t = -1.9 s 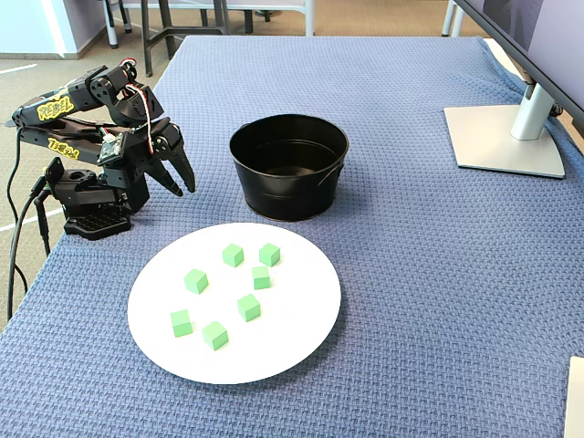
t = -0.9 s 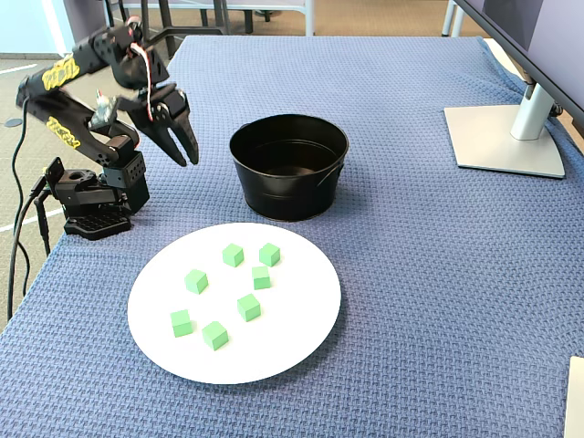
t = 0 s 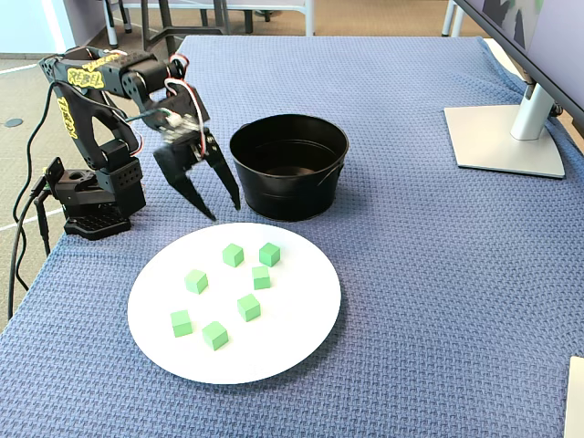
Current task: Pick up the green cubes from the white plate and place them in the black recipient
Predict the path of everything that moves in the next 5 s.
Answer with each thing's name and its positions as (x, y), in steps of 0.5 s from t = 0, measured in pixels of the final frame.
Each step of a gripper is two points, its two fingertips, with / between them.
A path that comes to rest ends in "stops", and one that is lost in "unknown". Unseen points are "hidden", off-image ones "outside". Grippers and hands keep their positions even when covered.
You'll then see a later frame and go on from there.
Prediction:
green cube: (233, 255) (233, 255) (233, 255) (232, 256) (231, 260) (223, 229) (231, 152) hidden hidden hidden hidden
gripper: (220, 221)/(228, 217) (214, 230)/(229, 218) (221, 247)/(235, 234) (223, 262)/(235, 250) (230, 269)/(232, 266) (223, 244)/(226, 242) (218, 150)/(221, 148) (269, 140)/(272, 139) (240, 120)/(244, 117) (196, 207)/(196, 206) (186, 260)/(203, 246)

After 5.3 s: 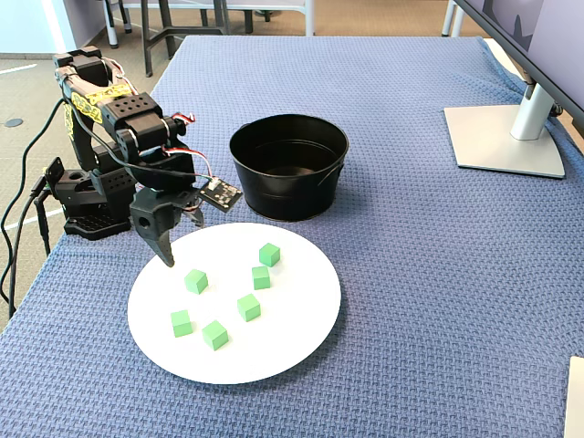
green cube: (196, 281) (196, 281) (196, 281) (196, 281) (202, 259) (209, 231) hidden hidden hidden hidden hidden
gripper: (176, 268)/(198, 244) (183, 292)/(204, 268) (187, 301)/(206, 280) (187, 303)/(203, 286) (186, 303)/(188, 300) (203, 245)/(206, 244) (258, 145)/(261, 143) (273, 149)/(290, 140) (257, 156)/(266, 152) (254, 225)/(257, 226) (251, 224)/(253, 225)

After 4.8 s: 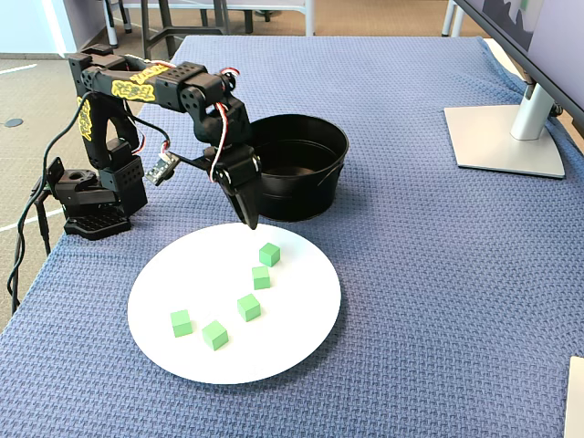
green cube: (269, 255) (269, 255) (269, 255) (269, 255) (269, 255) (270, 255) (259, 219) (238, 160) (278, 137) (306, 180) (306, 180)
gripper: (249, 224)/(250, 225) (256, 241)/(266, 244) (259, 244)/(279, 249) (257, 252)/(272, 256) (261, 258)/(273, 261) (264, 260)/(268, 261) (255, 245)/(258, 246) (228, 165)/(231, 165) (276, 141)/(279, 140) (266, 132)/(287, 126) (238, 204)/(238, 204)

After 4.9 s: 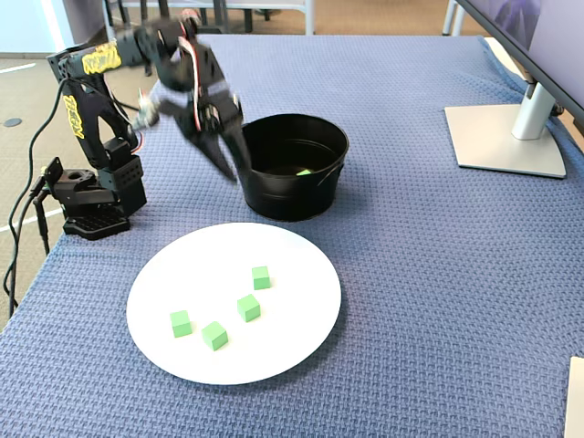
green cube: (261, 277) (261, 277) (261, 277) (261, 277) (261, 277) (255, 258) (244, 226) (247, 172) (276, 134) hidden hidden
gripper: (239, 185)/(239, 185) (243, 258)/(250, 255) (249, 278)/(269, 268) (243, 280)/(265, 272) (250, 286)/(270, 281) (251, 288)/(266, 284) (251, 278)/(254, 277) (241, 178)/(244, 178) (275, 139)/(278, 138) (258, 142)/(279, 132) (217, 249)/(218, 249)

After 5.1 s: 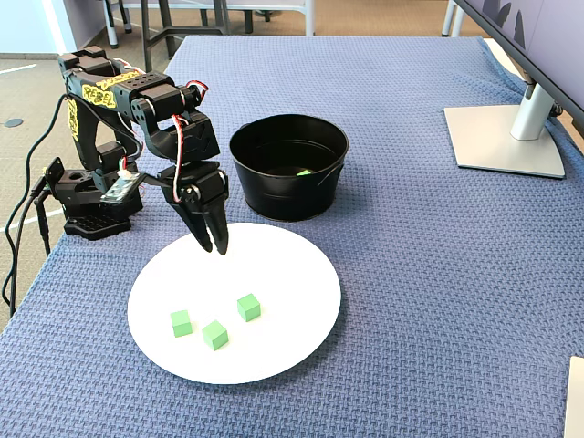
green cube: (249, 308) (249, 308) (249, 308) (249, 308) (249, 308) (247, 307) (236, 299) (257, 174) (281, 143) (292, 179) (292, 179)
gripper: (213, 252)/(214, 253) (217, 277)/(218, 277) (224, 297)/(237, 311) (245, 293)/(262, 305) (248, 303)/(265, 314) (246, 305)/(251, 308) (235, 297)/(237, 299) (244, 149)/(246, 148) (281, 133)/(286, 132) (239, 137)/(254, 130) (205, 260)/(205, 260)

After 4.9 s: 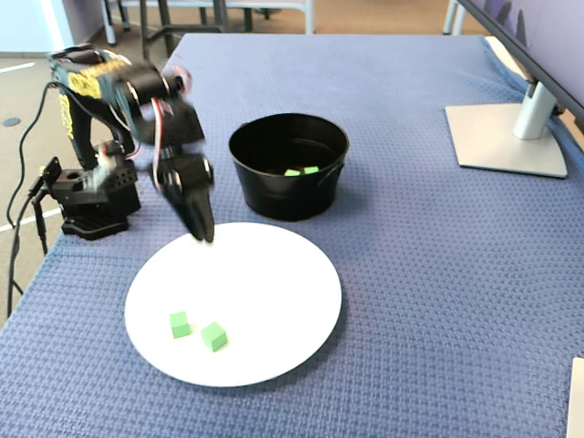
green cube: (182, 323) (182, 323) (182, 323) (180, 319) (179, 312) (177, 306) (207, 259) (258, 186) (286, 165) (294, 172) (294, 172)
gripper: (205, 239)/(205, 239) (206, 284)/(223, 285) (176, 301)/(198, 291) (168, 306)/(190, 297) (162, 335)/(185, 326) (167, 341)/(171, 340) (193, 209)/(197, 208) (276, 147)/(279, 146) (248, 143)/(263, 135) (203, 281)/(203, 281) (210, 322)/(225, 335)

